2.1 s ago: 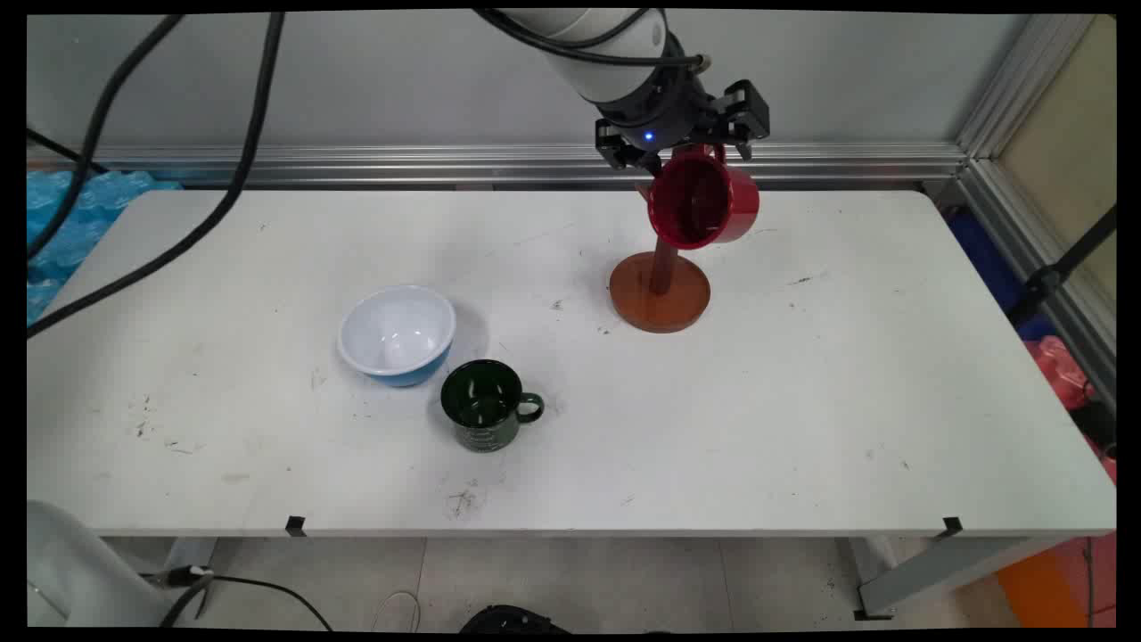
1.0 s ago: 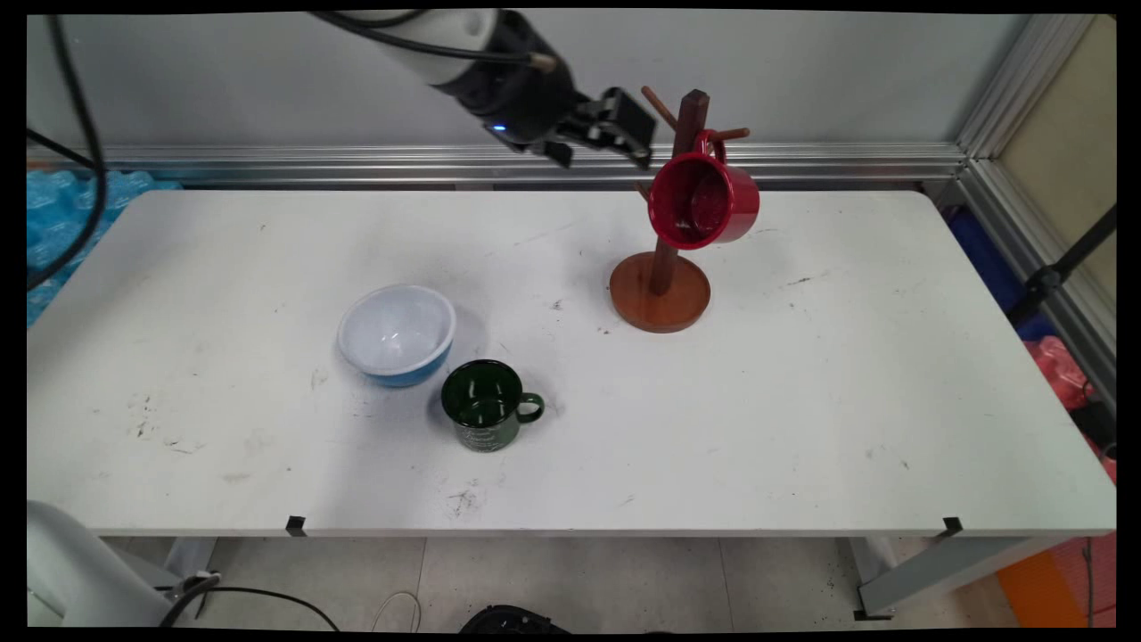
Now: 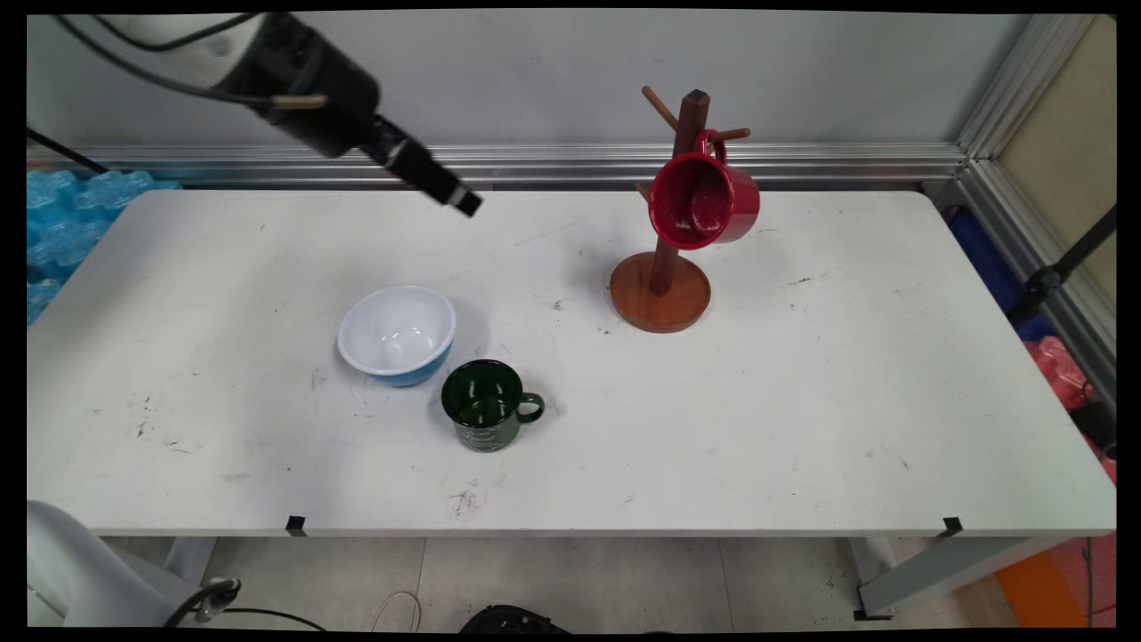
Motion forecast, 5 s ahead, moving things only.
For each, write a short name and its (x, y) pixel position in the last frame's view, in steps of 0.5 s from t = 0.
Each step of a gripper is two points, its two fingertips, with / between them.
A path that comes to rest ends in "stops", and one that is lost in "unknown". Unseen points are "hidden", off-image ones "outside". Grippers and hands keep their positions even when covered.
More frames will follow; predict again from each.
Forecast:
black robot gripper: (471, 210)/(474, 200) (420, 228)/(403, 185) (444, 225)/(423, 177) (561, 214)/(547, 181) (670, 207)/(659, 185) (717, 222)/(691, 181) (765, 237)/(724, 177) (788, 243)/(739, 174) (784, 240)/(732, 173) (764, 230)/(730, 189) (744, 220)/(730, 204)

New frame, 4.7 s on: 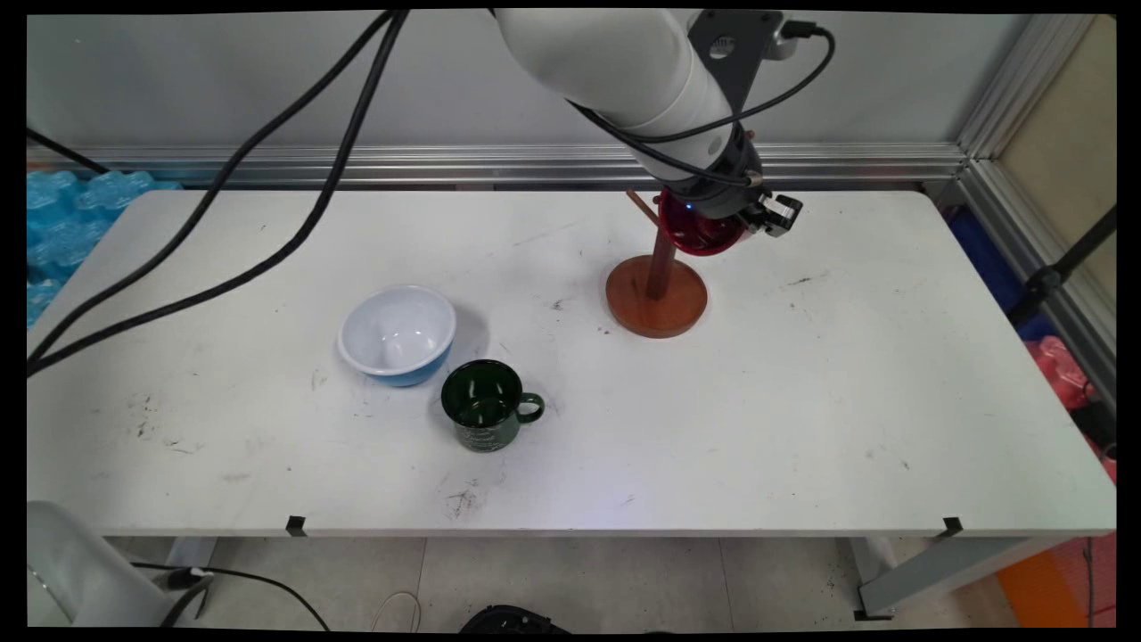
red mug: (710, 202) (705, 199) (718, 181) (734, 167) (746, 164) (696, 148) (645, 132) (547, 117) (484, 116) (455, 136) (440, 170)
black robot gripper: (749, 223)/(731, 202) (741, 217)/(730, 204) (759, 201)/(749, 190) (778, 189)/(767, 178) (789, 188)/(779, 177) (733, 178)/(727, 165) (678, 168)/(674, 153) (565, 159)/(563, 145) (492, 158)/(491, 145) (456, 175)/(456, 163) (436, 207)/(436, 196)

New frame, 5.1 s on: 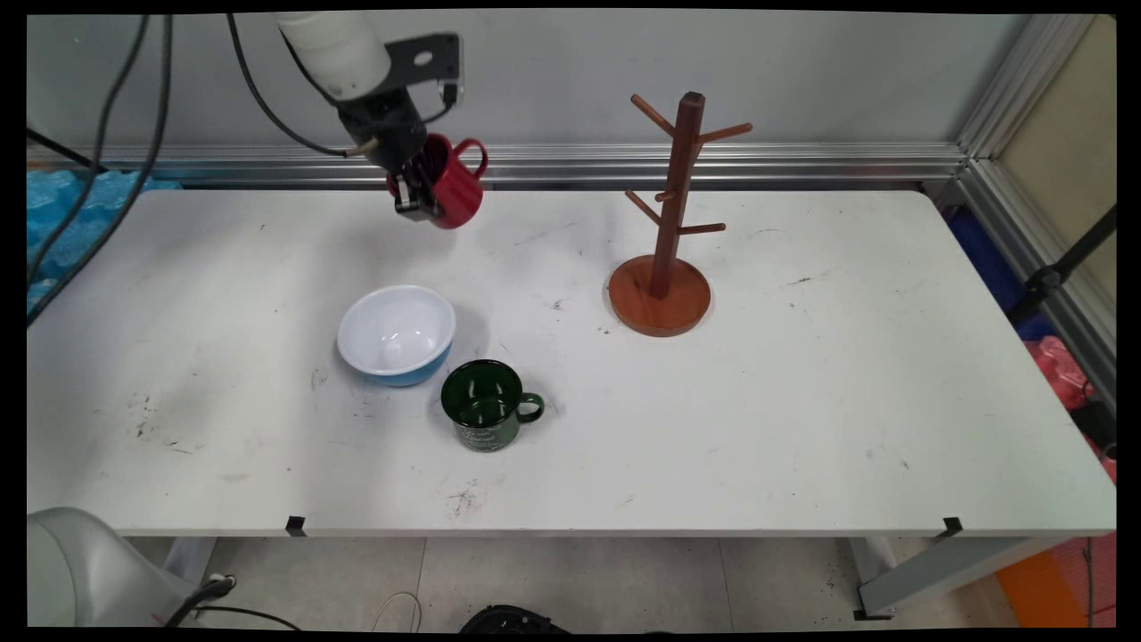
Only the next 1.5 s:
red mug: (437, 182) (430, 219) (430, 239) (440, 251)
black robot gripper: (431, 218)/(431, 207) (421, 251)/(422, 240) (417, 268)/(419, 259) (421, 281)/(427, 259)

